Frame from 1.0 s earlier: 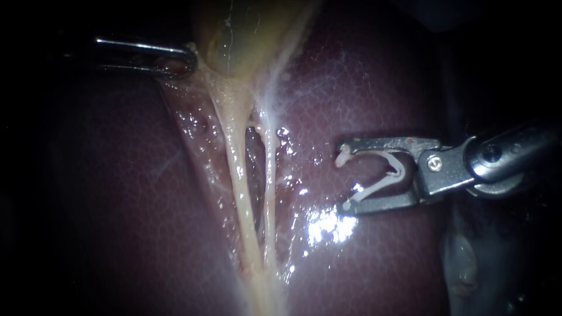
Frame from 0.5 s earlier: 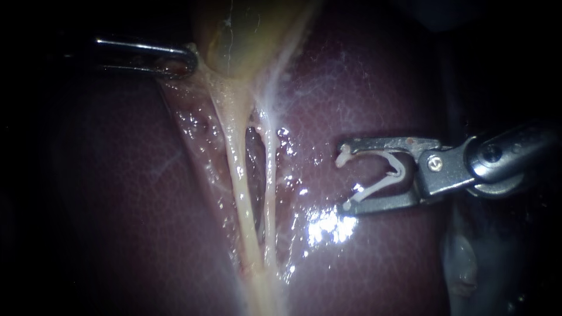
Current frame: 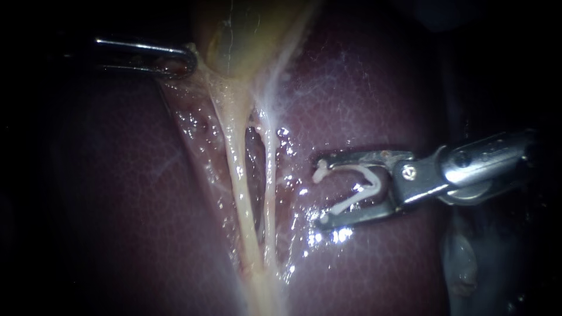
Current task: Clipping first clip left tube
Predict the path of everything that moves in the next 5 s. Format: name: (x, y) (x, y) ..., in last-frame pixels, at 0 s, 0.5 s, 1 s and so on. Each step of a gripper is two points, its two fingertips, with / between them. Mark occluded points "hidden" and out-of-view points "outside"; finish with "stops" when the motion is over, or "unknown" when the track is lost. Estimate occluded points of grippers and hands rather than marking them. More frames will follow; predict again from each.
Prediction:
white surgical clip: (347, 191) (315, 202) (303, 208) (291, 213) (279, 220) (272, 229) (264, 234) (256, 238) (254, 242) stops
pale pink tube (cystic artery): (270, 193) (270, 193) (267, 192) (263, 192) (258, 191) (251, 191) (256, 191) (264, 193) stops
right gripper: (317, 163)/(318, 225) (286, 177)/(284, 232) (276, 185)/(274, 237) (265, 193)/(263, 242) (254, 202)/(253, 249) (244, 216)/(243, 259) (234, 221)/(240, 266) (226, 224)/(239, 272) (223, 228)/(240, 277) (220, 231)/(239, 277) (217, 235)/(232, 271)

